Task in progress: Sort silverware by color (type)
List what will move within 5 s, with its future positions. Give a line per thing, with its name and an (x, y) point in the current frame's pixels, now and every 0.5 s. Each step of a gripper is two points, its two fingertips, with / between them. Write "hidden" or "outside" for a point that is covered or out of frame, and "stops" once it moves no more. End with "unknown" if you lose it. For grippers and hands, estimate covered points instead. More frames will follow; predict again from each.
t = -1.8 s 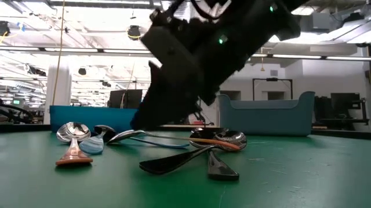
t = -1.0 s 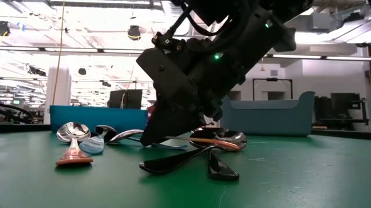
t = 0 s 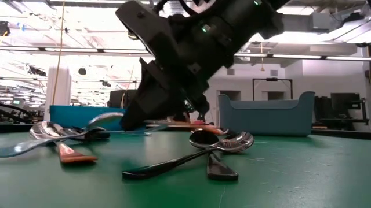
orange-handled spoon: (155, 123) (146, 104) (138, 85) (129, 65) (127, 68) (125, 70) (122, 80) (119, 98) (121, 102) (122, 104) hidden
blue-handled spoon: (51, 142) (54, 142) (58, 142) (61, 142) stops
blue-handled spoon: (114, 132) (113, 135) (113, 138) (113, 142) stops
robot's right gripper: (123, 123)/(125, 124) (128, 120)/(130, 121) (107, 74)/(108, 75) (115, 64)/(116, 64) (121, 62)/(122, 62) (120, 54)/(120, 54) (104, 63)/(105, 63) (104, 88)/(105, 88) (109, 94)/(109, 94) (114, 95)/(115, 95) (112, 98)/(112, 98)

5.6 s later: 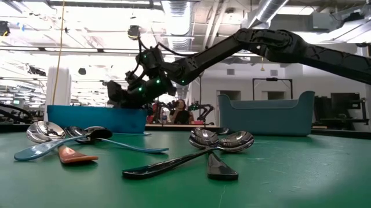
robot's right gripper: (112, 106)/(114, 107) (111, 105)/(114, 106) (124, 67)/(127, 69) (185, 19)/(187, 20) (232, 2)/(233, 5) (225, 68)/(230, 70) (194, 89)/(207, 97) (196, 114)/(210, 119) (192, 138)/(207, 141) (206, 144)/(209, 144) (206, 139)/(206, 139)

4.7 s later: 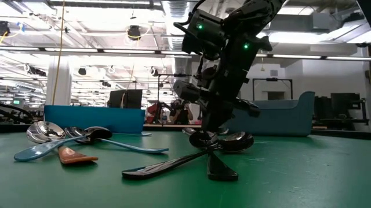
black spoon: (206, 136) (209, 137) (216, 138) (243, 139) (245, 139) (245, 139) (245, 139) (245, 139) (244, 128) (209, 87) (200, 64)
robot's right gripper: (207, 146)/(207, 146) (205, 128)/(205, 128) (209, 115)/(209, 115) (245, 125)/(247, 125) (239, 128)/(247, 129) (232, 133)/(239, 133) (239, 144)/(245, 143) (246, 144)/(246, 144) (239, 129)/(239, 129) (202, 88)/(202, 88) (193, 62)/(193, 62)

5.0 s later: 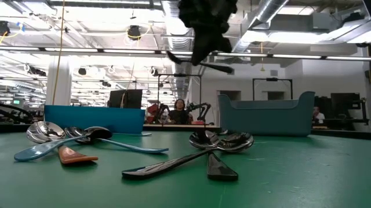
black spoon: (200, 64) (222, 61) (244, 62) (261, 83) (265, 101) hidden hidden hidden hidden hidden hidden
robot's right gripper: (193, 62)/(193, 62) (217, 61)/(217, 61) (242, 59)/(242, 59) (259, 84)/(259, 84) (261, 100)/(261, 100) (267, 112)/(267, 112) (272, 120)/(272, 120) (270, 119)/(270, 119) (271, 124)/(271, 124) (272, 126)/(272, 126) (255, 99)/(256, 101)

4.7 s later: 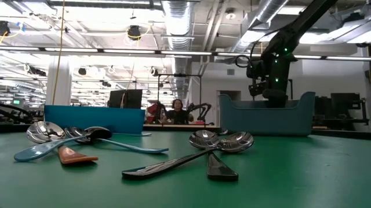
robot's left gripper: outside outside outside outside outside outside outside outside (100, 0)/outside (102, 2)/outside (105, 7)/(108, 1)
robot's right gripper: (270, 123)/(271, 123) (240, 62)/(239, 68) outside outside outside outside outside outside outside outside outside/(135, 6)

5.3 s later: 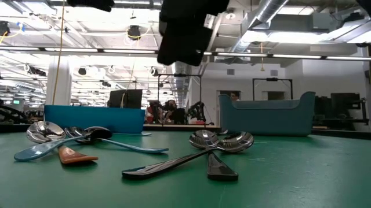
black spoon: (191, 155) (191, 155) (191, 155) (191, 155) (192, 155) (190, 152) (187, 147) (179, 132) (182, 121) (204, 136) (203, 142)
black spoon: (213, 154) (213, 154) (213, 154) (213, 154) (212, 154) (204, 152) (192, 150) (178, 136) (181, 124) (201, 138) (199, 143)
robot's left gripper: (111, 12)/(114, 7) (105, 7)/outside outside (92, 1)/outside (91, 3)/outside stops
robot's right gripper: (164, 24)/(163, 63) (195, 78)/(176, 91) (219, 125)/(197, 124) (211, 124)/(191, 123) (215, 156)/(194, 146) (218, 157)/(201, 149) (209, 153)/(205, 151) (205, 149)/(204, 149) (196, 124)/(196, 124) (211, 136)/(210, 135) (212, 137)/(211, 135)

